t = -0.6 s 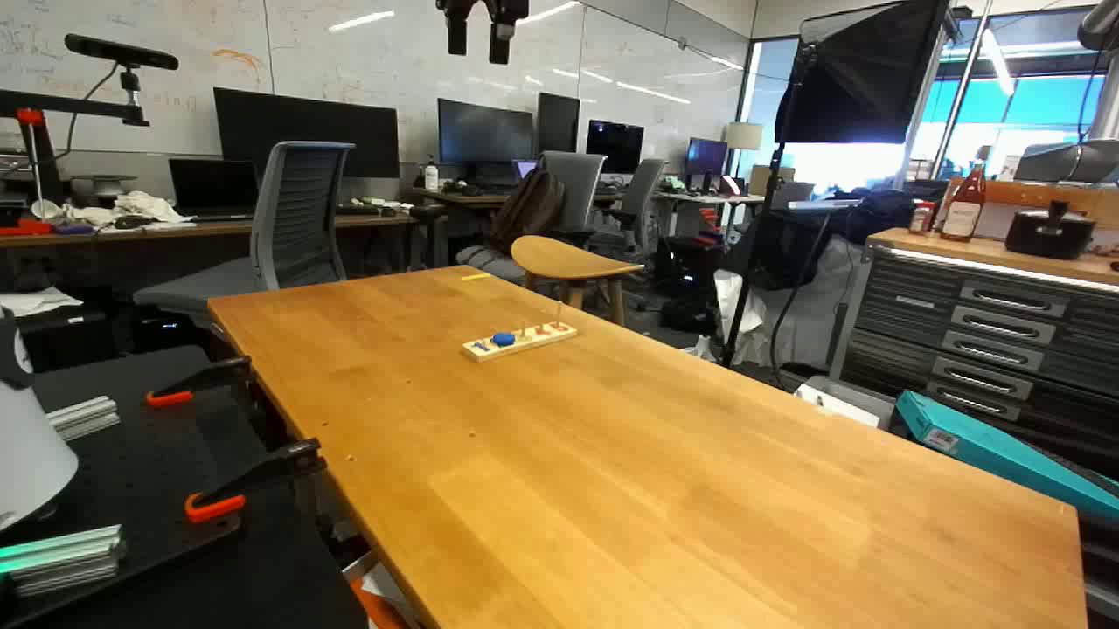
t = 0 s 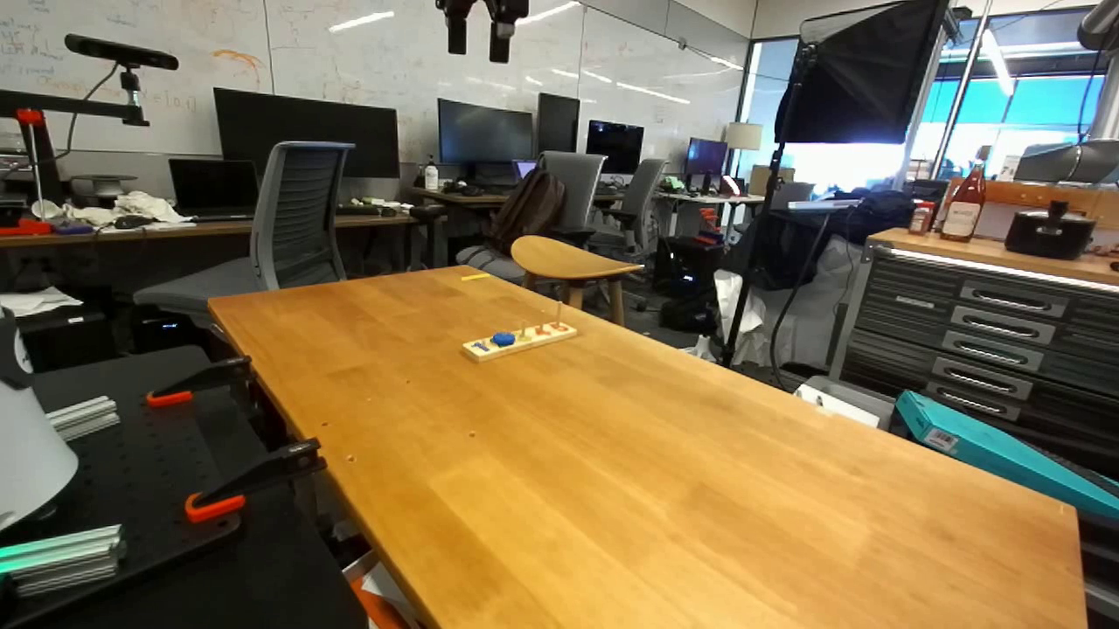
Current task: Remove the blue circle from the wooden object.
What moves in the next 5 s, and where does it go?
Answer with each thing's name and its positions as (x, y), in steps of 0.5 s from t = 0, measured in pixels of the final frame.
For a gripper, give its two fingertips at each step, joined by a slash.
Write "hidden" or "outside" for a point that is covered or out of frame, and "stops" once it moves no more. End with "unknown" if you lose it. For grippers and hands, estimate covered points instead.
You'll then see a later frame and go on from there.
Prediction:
blue ring: (504, 339) (504, 339) (504, 339) (504, 339) (504, 339) (504, 339) (504, 339) (504, 339) (509, 335) (521, 320) (557, 306)
gripper: (500, 62)/(460, 56) (507, 121)/(466, 118) (516, 219)/(478, 213) (517, 284)/(481, 273) (528, 313)/(494, 299) (527, 331)/(495, 316) (524, 334)/(492, 320) (521, 343)/(491, 330) (516, 342)/(502, 335) (530, 317)/(516, 311) (569, 301)/(554, 296)

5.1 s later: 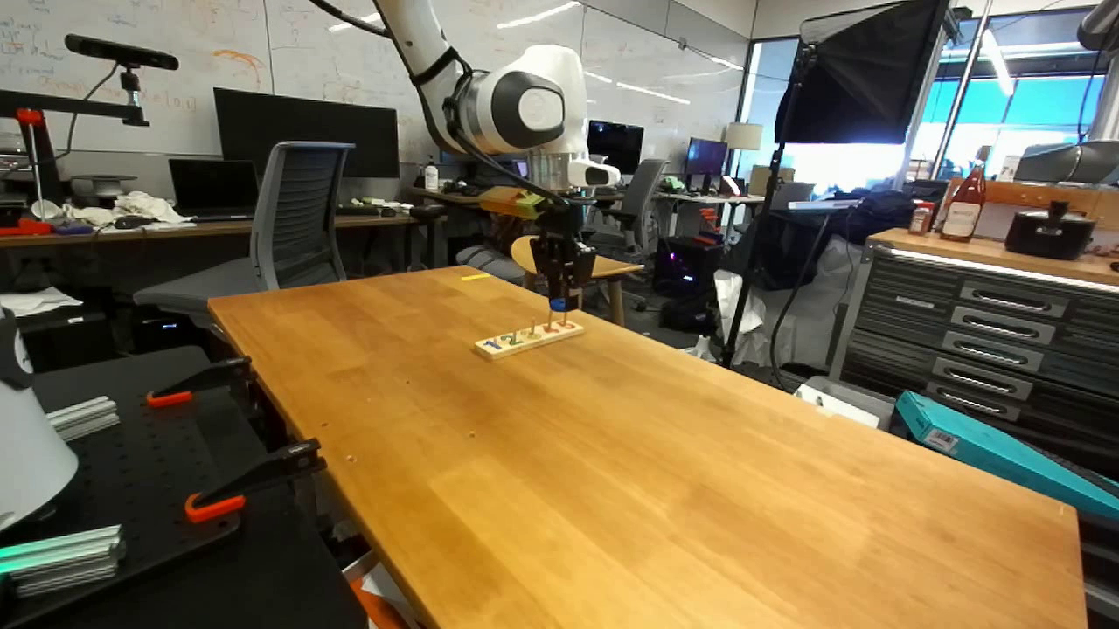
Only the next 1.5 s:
blue ring: (561, 304) (555, 334) (549, 364) (546, 384)
gripper: (572, 309)/(556, 303) (560, 362)/(545, 354) (568, 327)/(538, 314) (563, 199)/(521, 195)

